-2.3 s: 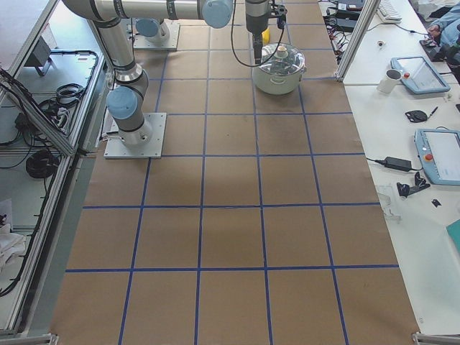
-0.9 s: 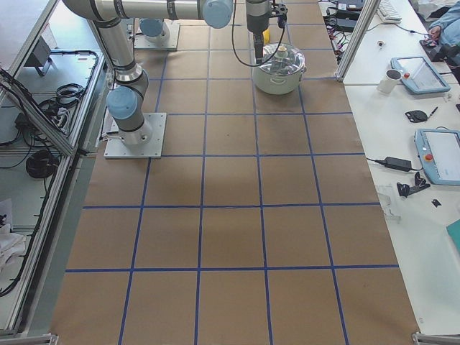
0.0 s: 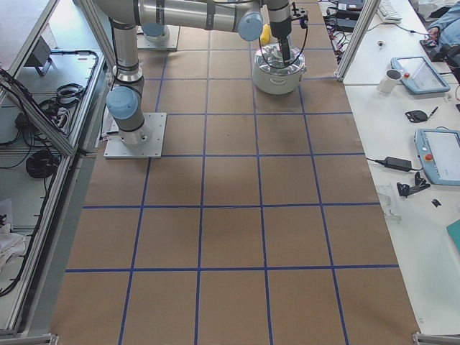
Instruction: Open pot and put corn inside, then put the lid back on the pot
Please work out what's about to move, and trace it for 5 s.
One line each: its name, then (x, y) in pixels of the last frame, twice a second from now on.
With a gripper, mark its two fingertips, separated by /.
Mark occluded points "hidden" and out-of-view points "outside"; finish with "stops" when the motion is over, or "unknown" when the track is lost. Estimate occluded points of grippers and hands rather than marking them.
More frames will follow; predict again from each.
glass pot lid: (280, 59) (280, 59) (280, 59) (280, 59) (280, 58) (281, 54) (282, 50) (281, 48) (271, 54) (263, 59) (256, 63)
yellow corn cob: (265, 34) (265, 34) (265, 34) hidden hidden hidden hidden (267, 24) (273, 20) (278, 24) (279, 36)
robot's left gripper: (273, 4)/(261, 10) (269, 15)/(256, 18) (269, 22)/(255, 22) (273, 27)/(258, 27) (271, 32)/(257, 31) (270, 34)/(256, 33) (268, 37)/(259, 37) (269, 27)/(262, 27) (274, 16)/(268, 17) (280, 24)/(274, 27) (280, 40)/(274, 43)
robot's right gripper: (284, 55)/(287, 67) (286, 43)/(286, 55) (286, 43)/(286, 55) (285, 47)/(285, 59) (283, 46)/(283, 57) (283, 50)/(283, 56) (286, 46)/(286, 52) (286, 36)/(287, 43) (278, 41)/(279, 48) (262, 48)/(263, 55) (253, 54)/(254, 62)

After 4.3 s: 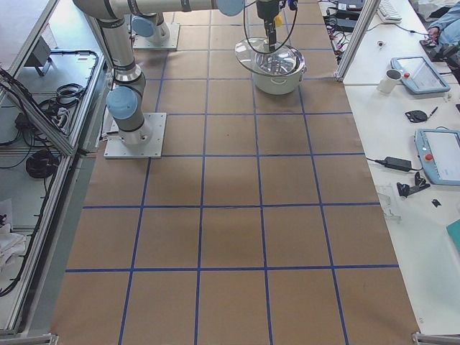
glass pot lid: (266, 57) (259, 61) (253, 65) (248, 68) (250, 68) (251, 68) (258, 65) (265, 62) (272, 53) (278, 50) (281, 53)
yellow corn cob: (277, 18) (278, 30) (280, 43) (281, 53) (279, 60) (278, 66) (276, 68) stops
robot's left gripper: (278, 19)/(272, 20) (280, 31)/(274, 34) (281, 49)/(276, 51) (285, 56)/(279, 58) (288, 52)/(278, 57) (290, 37)/(273, 46) (286, 6)/(271, 17) outside outside outside outside
robot's right gripper: (271, 44)/(273, 51) (255, 52)/(256, 60) (253, 55)/(254, 63) (254, 55)/(255, 63) (255, 56)/(256, 63) (257, 56)/(258, 63) (265, 55)/(267, 62) (272, 46)/(273, 53) (279, 39)/(280, 46) (284, 42)/(284, 49) (286, 44)/(285, 51)

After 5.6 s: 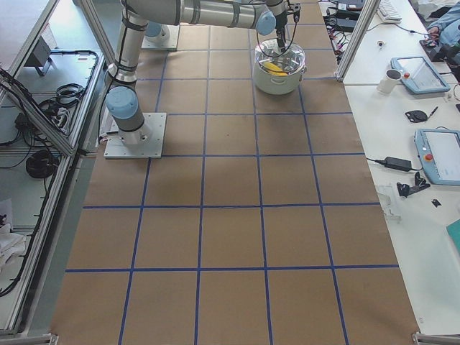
robot's right gripper: (284, 46)/(284, 53) (283, 48)/(283, 54) (284, 48)/(284, 54) (284, 48)/(284, 54) (284, 49)/(284, 55) (284, 49)/(284, 55) (284, 49)/(284, 56) (284, 50)/(283, 56) (283, 50)/(283, 57) (283, 48)/(283, 56) (280, 37)/(279, 49)

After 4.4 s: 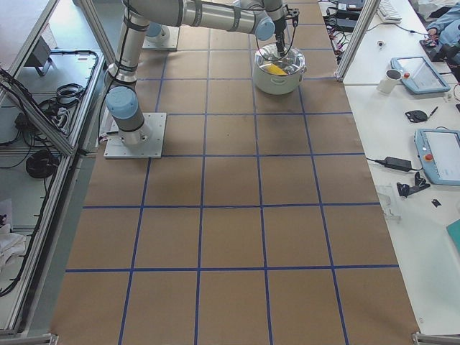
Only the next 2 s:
robot's right gripper: (283, 49)/(283, 57) (282, 38)/(282, 50) (263, 37)/(261, 49) (248, 38)/(246, 51) (245, 40)/(245, 53)

